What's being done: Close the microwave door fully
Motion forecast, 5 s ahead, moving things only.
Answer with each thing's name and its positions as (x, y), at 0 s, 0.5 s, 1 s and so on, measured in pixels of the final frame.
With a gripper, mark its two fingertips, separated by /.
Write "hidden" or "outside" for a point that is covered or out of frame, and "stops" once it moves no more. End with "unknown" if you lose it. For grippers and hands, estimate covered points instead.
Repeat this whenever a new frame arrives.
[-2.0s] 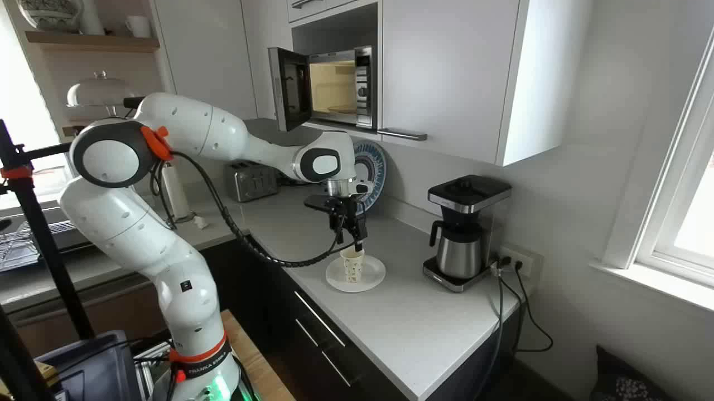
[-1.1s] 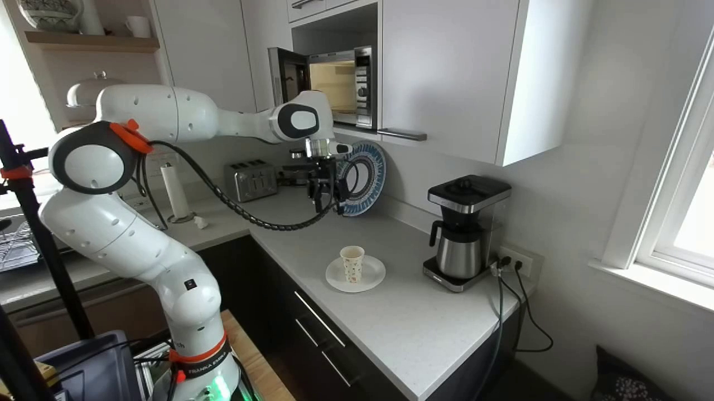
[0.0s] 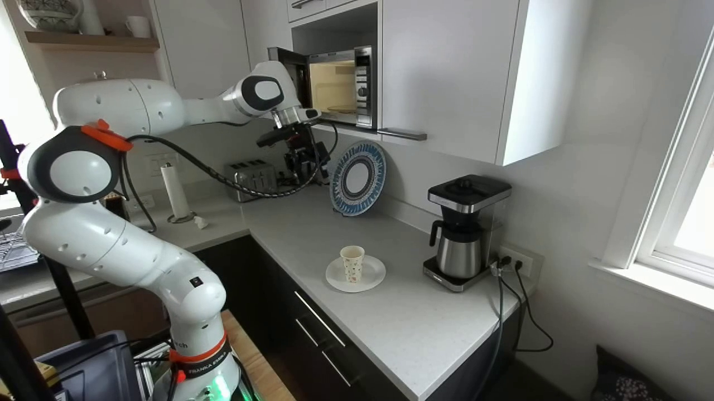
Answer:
microwave door: (290, 88) (290, 88) (290, 88) (290, 88) (291, 88) (293, 88) (296, 88) (305, 88) stops
gripper: (326, 178)/(305, 183) (299, 156)/(282, 162) (288, 141)/(277, 146) (283, 131)/(273, 135) (280, 119)/(268, 123) (288, 109)/(275, 115) (300, 106)/(288, 114) (315, 100)/(304, 110) (319, 102)/(308, 111) (318, 105)/(309, 113) (313, 106)/(304, 111)

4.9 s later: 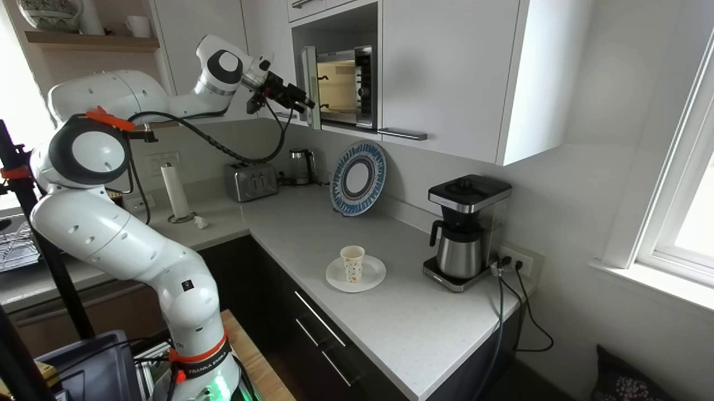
microwave door: (310, 88) (312, 87) (316, 87) (322, 87) stops
gripper: (315, 106)/(305, 111) (312, 107)/(306, 110) (320, 107)/(320, 108) (329, 105)/(329, 105) (339, 103)/(339, 103) (340, 103)/(340, 103) (346, 104)/(346, 104) (348, 103)/(345, 103) (356, 107)/(347, 108) (344, 100)/(331, 103) (332, 92)/(319, 96)

